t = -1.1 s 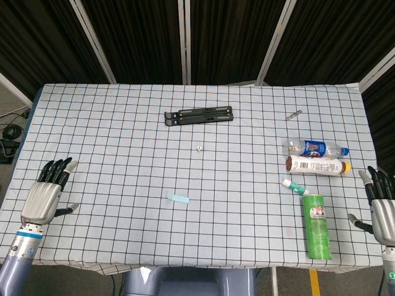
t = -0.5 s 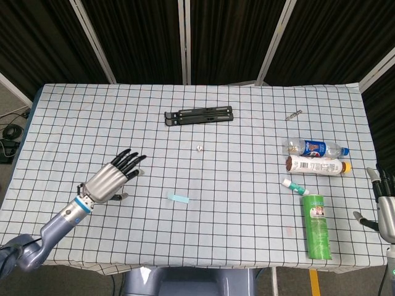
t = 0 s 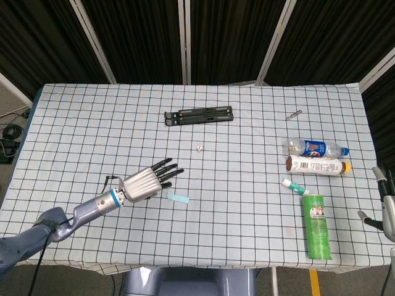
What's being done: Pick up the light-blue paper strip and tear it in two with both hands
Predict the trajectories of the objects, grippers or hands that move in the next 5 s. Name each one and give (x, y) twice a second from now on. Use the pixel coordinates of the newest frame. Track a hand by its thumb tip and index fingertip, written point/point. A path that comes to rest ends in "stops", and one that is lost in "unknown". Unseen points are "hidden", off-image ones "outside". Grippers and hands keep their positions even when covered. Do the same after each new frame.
light-blue paper strip: (178, 198) (178, 198) (178, 198) (178, 194) (181, 182) (188, 161) (202, 158) (212, 159) (221, 158) (223, 158) (225, 157)
light-blue paper strip: (178, 198) (178, 198) (178, 198) (178, 194) (181, 182) (188, 161) (202, 158) (212, 159) (221, 158) (223, 158) (225, 157)
left robot hand: (156, 194)/(169, 187) (167, 196)/(173, 193) (168, 195)/(171, 194) (169, 193)/(172, 191) (175, 179)/(177, 177) (187, 155)/(189, 152) (204, 154)/(206, 151) (212, 154)/(213, 151) (215, 154)/(216, 152) (218, 155)/(220, 152) (221, 154)/(223, 152)
right robot hand: (359, 212)/(374, 168) (360, 212)/(376, 167) (360, 212)/(376, 167) (354, 212)/(368, 167) (325, 204)/(333, 163) (268, 186)/(266, 154) (238, 180)/(238, 157) (226, 170)/(226, 152) (226, 166)/(226, 155) stops

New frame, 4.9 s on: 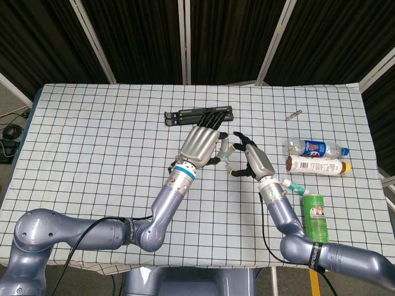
light-blue paper strip: (225, 157) (228, 158) (228, 158) (229, 157) (229, 157) (228, 156) (225, 156) (226, 146) (214, 136) (189, 155) (174, 188)
light-blue paper strip: (225, 157) (228, 158) (228, 158) (229, 157) (229, 157) (228, 156) (229, 159) (238, 162) (247, 166) (244, 170) (237, 173)
left robot hand: (221, 154)/(223, 152) (223, 154)/(225, 152) (222, 154)/(223, 152) (220, 154)/(221, 152) (218, 154)/(219, 152) (217, 154)/(218, 151) (218, 154)/(218, 151) (218, 149)/(218, 147) (206, 140)/(207, 138) (174, 145)/(177, 124) (149, 155)/(154, 107)
right robot hand: (226, 163)/(225, 157) (226, 165)/(226, 157) (230, 162)/(230, 157) (233, 161)/(233, 156) (236, 159)/(236, 155) (237, 159)/(236, 154) (236, 158)/(236, 156) (241, 162)/(241, 160) (252, 166)/(251, 164) (265, 172)/(264, 152) (278, 179)/(277, 134)

